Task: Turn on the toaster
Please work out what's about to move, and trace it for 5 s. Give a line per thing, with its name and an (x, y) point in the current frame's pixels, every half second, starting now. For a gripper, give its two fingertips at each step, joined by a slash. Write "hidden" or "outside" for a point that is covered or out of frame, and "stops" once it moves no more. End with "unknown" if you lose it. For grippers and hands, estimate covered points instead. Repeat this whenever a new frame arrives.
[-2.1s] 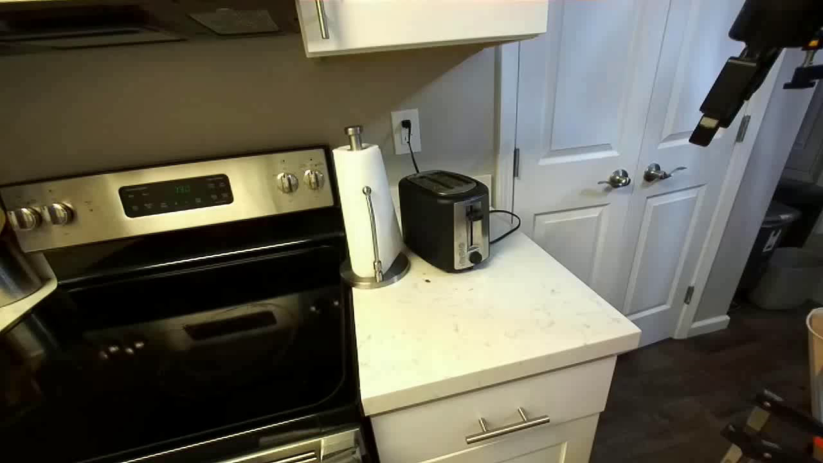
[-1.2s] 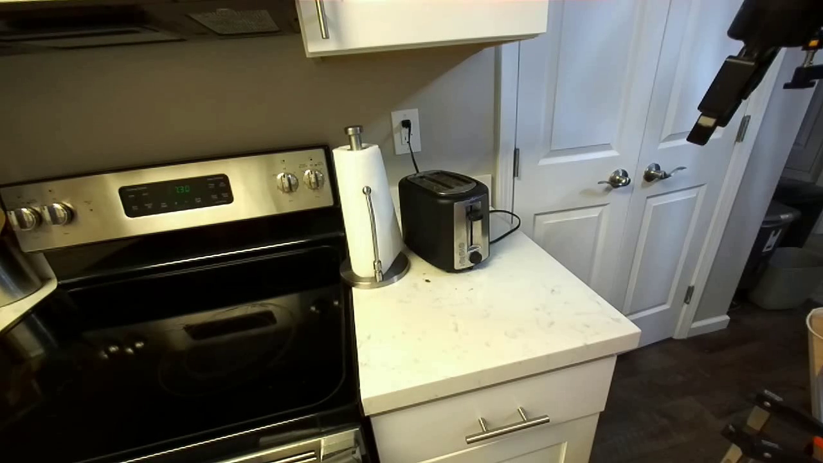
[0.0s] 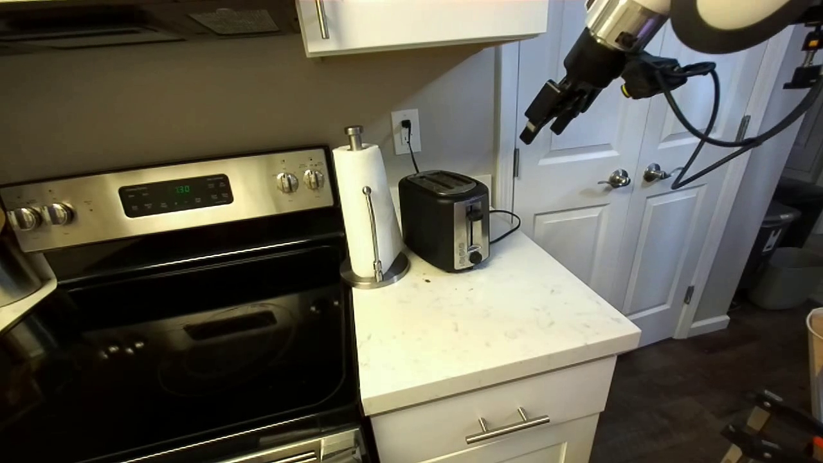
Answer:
gripper: (554, 132)/(525, 141) (510, 160)/(482, 169) (484, 177)/(467, 183) (476, 194)/(473, 195) (480, 199)/(480, 199) (478, 207)/(478, 208) (479, 209)/(479, 209) (479, 211)/(479, 212) (477, 228)/(476, 228) (477, 221)/(477, 221) (479, 229)/(479, 229)

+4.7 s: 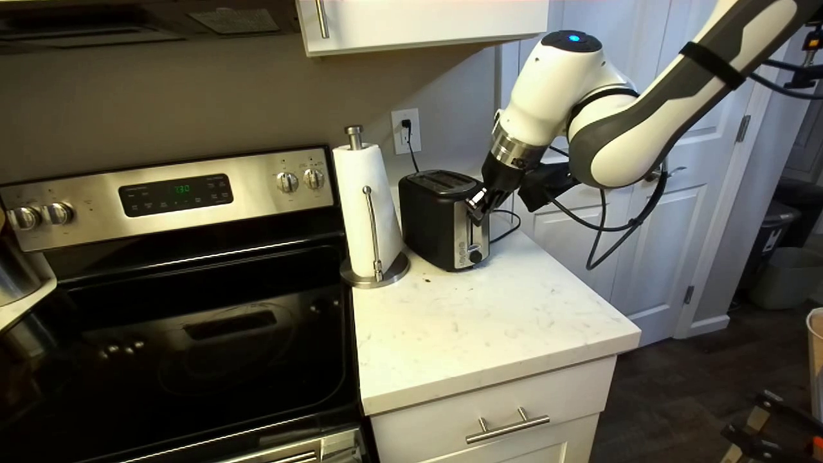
gripper: (478, 223)/(477, 224) (480, 219)/(480, 219) (486, 205)/(485, 205) (487, 203)/(487, 203) (487, 202)/(486, 203) (486, 204)/(485, 204) (486, 210)/(485, 210) (484, 217)/(484, 217) (485, 211)/(485, 211) (478, 220)/(478, 220) (474, 227)/(474, 227)

